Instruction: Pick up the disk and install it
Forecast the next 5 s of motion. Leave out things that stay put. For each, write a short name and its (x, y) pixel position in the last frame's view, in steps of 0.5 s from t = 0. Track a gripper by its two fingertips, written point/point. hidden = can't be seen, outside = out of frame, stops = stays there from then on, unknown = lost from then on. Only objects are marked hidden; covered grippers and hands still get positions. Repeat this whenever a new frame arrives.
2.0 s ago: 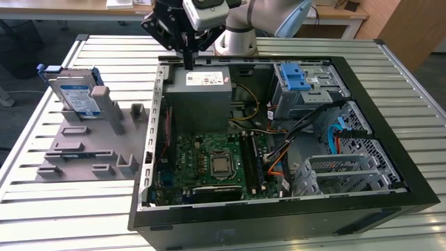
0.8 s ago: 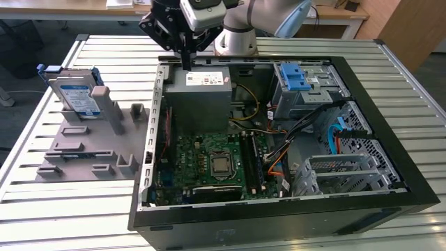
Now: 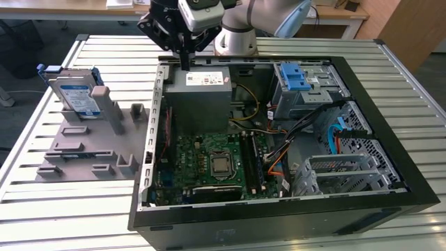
gripper: (188, 70)/(188, 70) (188, 70)/(187, 70) (187, 70)/(186, 70) (186, 70)/(186, 70) (185, 70)/(185, 70) (184, 70)/(184, 70) (183, 70)/(183, 70) (182, 70)/(182, 70) stops

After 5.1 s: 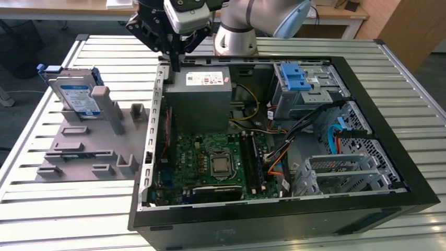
gripper: (179, 71)/(179, 71) (172, 72)/(171, 72) (169, 72)/(169, 72) (168, 72)/(167, 72) (165, 72)/(165, 72) (162, 72)/(162, 72) (160, 72)/(160, 72) (159, 72)/(158, 72) (158, 72)/(157, 72) stops

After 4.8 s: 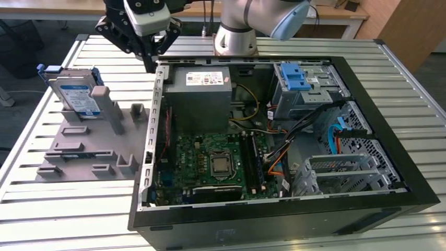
gripper: (155, 72)/(154, 72) (153, 73)/(153, 72) (151, 72)/(151, 72) (149, 70)/(148, 70) (146, 69)/(146, 69) (143, 66)/(142, 66) (139, 65)/(139, 65) (137, 64)/(136, 64) (134, 64)/(134, 64) (132, 64)/(131, 64) (129, 63)/(128, 63)

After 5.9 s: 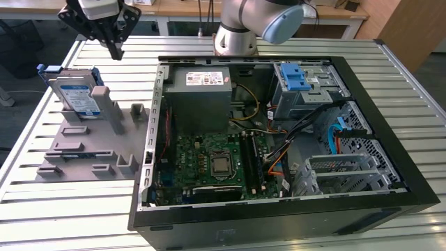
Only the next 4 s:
gripper: (121, 60)/(121, 60) (116, 58)/(116, 58) (111, 58)/(111, 58) (108, 58)/(108, 58) (108, 58)/(108, 58) (107, 58)/(107, 58) (106, 58)/(105, 58) stops

